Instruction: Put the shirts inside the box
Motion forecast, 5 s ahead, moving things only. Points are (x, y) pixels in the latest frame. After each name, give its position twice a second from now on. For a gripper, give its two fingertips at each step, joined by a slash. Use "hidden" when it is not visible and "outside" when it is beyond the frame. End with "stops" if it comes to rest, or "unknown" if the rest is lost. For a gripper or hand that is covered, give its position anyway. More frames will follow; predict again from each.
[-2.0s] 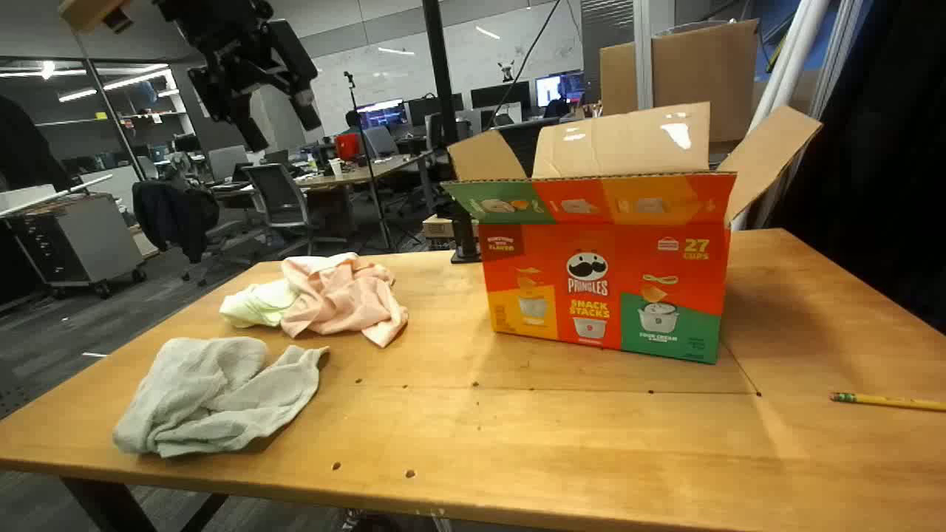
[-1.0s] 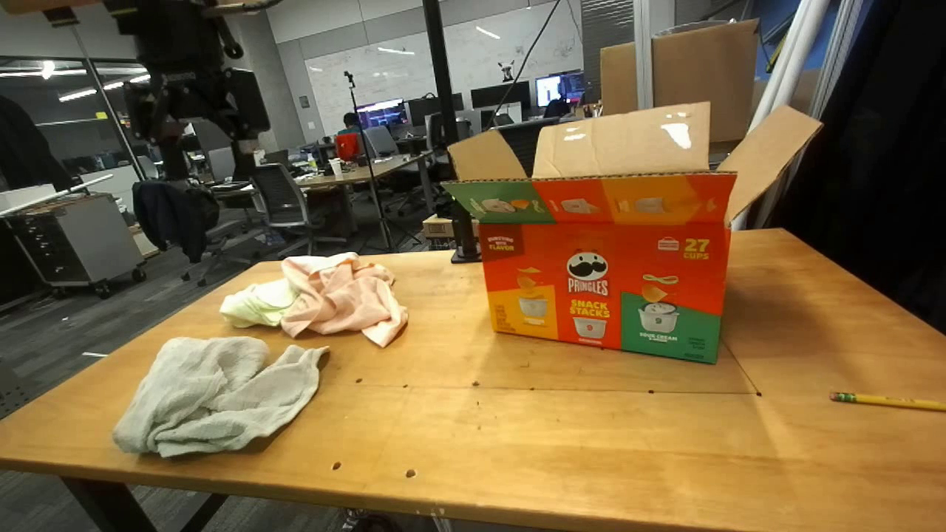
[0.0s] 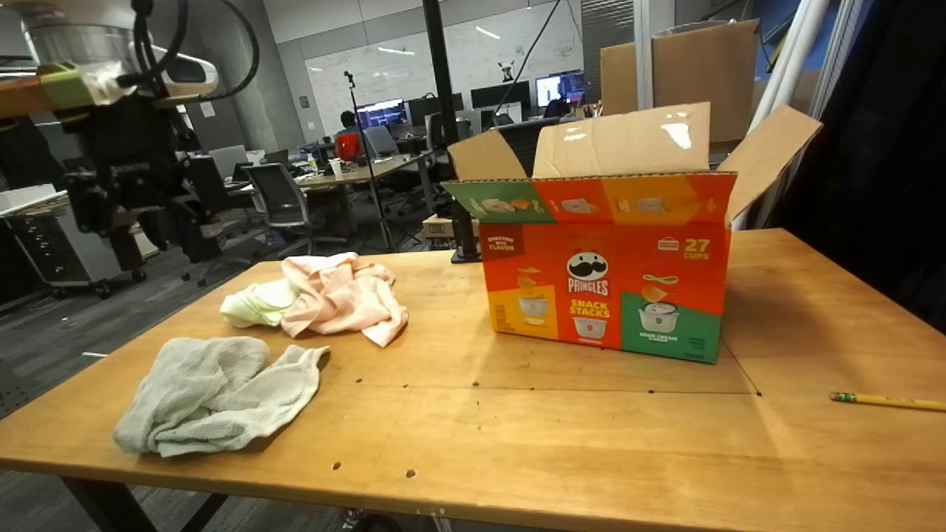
grey cloth: (219, 395) (219, 395) (219, 395) (219, 395) (219, 399) (228, 399) (245, 347) (275, 252) (307, 158) (381, 105) (454, 52)
gripper: (211, 259)/(139, 268) (182, 318)/(104, 328) (184, 331)/(107, 331) (215, 351)/(141, 350) (224, 387)/(166, 388) (211, 386)/(195, 388) (213, 317)/(208, 318) (234, 205)/(230, 206) (274, 116)/(271, 117) (354, 30)/(350, 32) outside

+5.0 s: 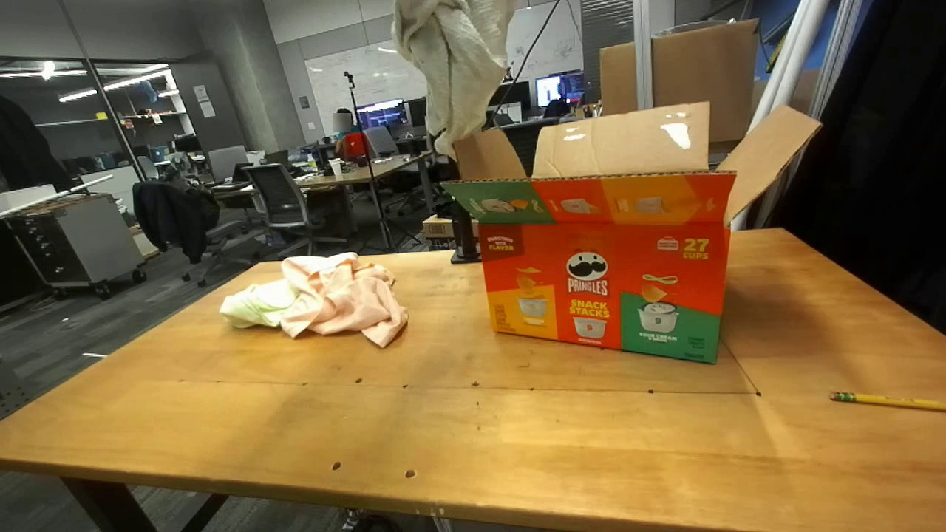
grey cloth: (454, 52) (490, 49) (482, 126) (472, 166) (488, 117) (523, 81) (571, 140) hidden hidden hidden hidden
gripper: outside outside (466, 100)/(462, 101) (456, 159)/(453, 160) (476, 92)/(472, 94) (519, 49)/(515, 50) (557, 113)/(552, 115) (562, 127)/(554, 130) (562, 127)/(554, 130) (562, 131)/(534, 140) (492, 90)/(440, 113)

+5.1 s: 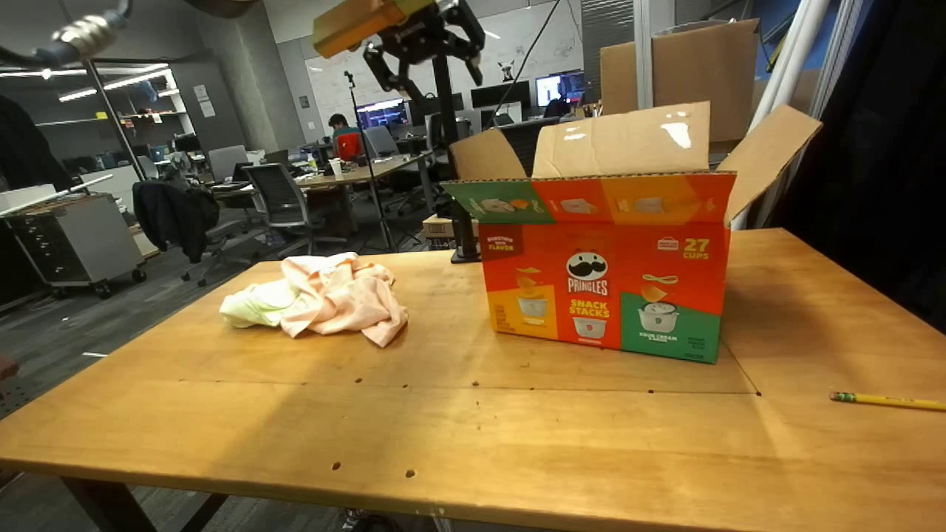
gripper: (479, 83)/(426, 106) (406, 94)/(353, 114) (366, 159)/(309, 176) (342, 208)/(284, 225) (323, 257)/(265, 273) (325, 274)/(270, 292) (328, 286)/(277, 304) (337, 289)/(289, 309) (343, 296)/(319, 306) (353, 297)/(353, 298) (365, 290)/(364, 291)

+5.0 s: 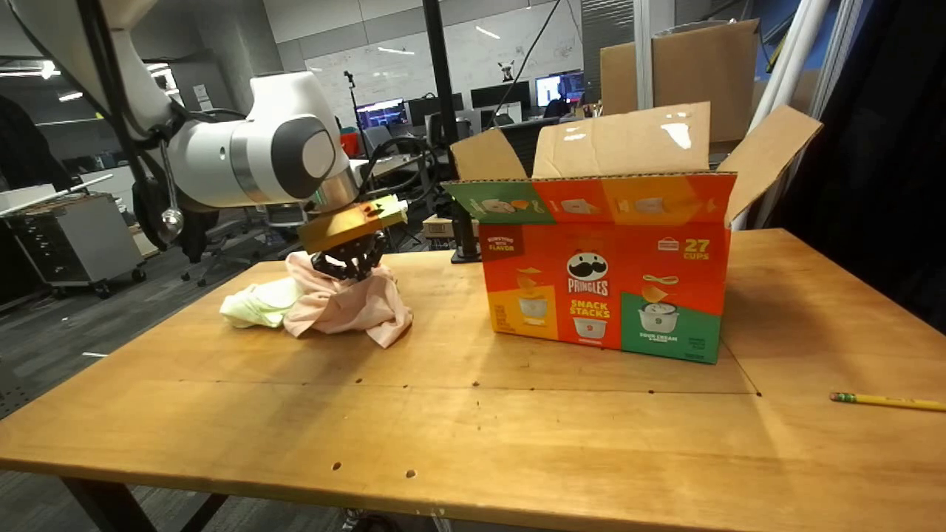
peach shirt: (349, 297) (347, 291) (348, 271) (351, 251) (354, 230) (363, 197) (380, 143) (381, 119) (413, 92) (451, 68) (467, 59)
gripper: (365, 290)/(364, 291) (360, 243)/(359, 243) (347, 180)/(346, 181) (353, 151)/(352, 152) (345, 98)/(344, 99) (338, 42)/(337, 42) outside outside outside outside outside

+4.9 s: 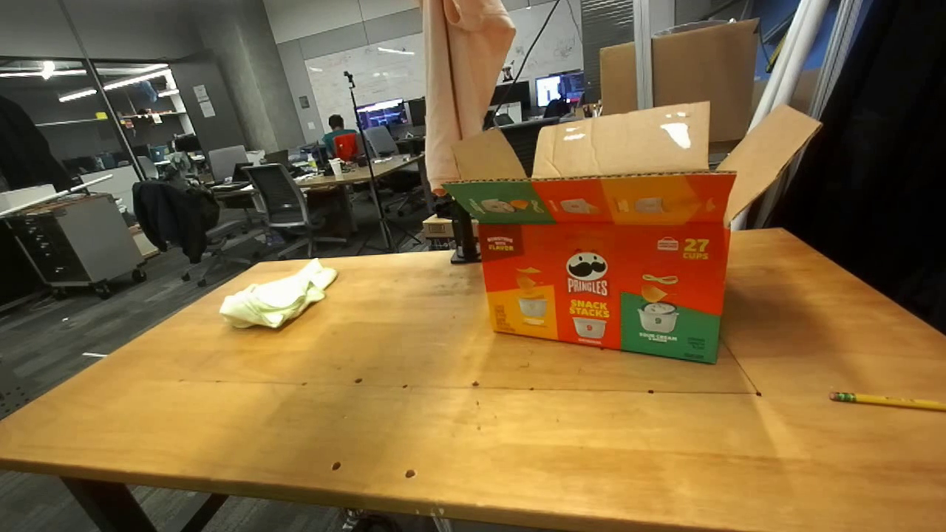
peach shirt: (463, 62) (497, 43) (534, 36) (561, 35) (638, 56) (611, 81) (554, 108) (549, 147) (544, 185) hidden hidden
gripper: outside outside outside outside outside outside outside (539, 46)/(538, 46) (543, 123)/(535, 124) (549, 123)/(529, 127) (543, 107)/(492, 118)

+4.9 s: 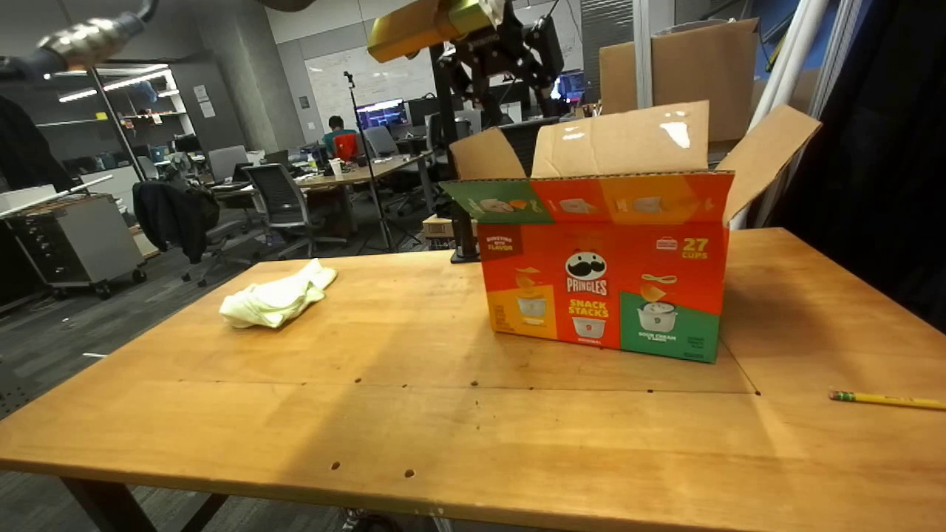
gripper: (549, 113)/(501, 123) (483, 74)/(428, 92) (432, 100)/(378, 120) (366, 141)/(312, 163) (307, 174)/(250, 194) (259, 209)/(197, 230) (234, 228)/(171, 247) (232, 251)/(172, 268) (271, 280)/(218, 296) (291, 298)/(250, 312) (283, 305)/(270, 309)

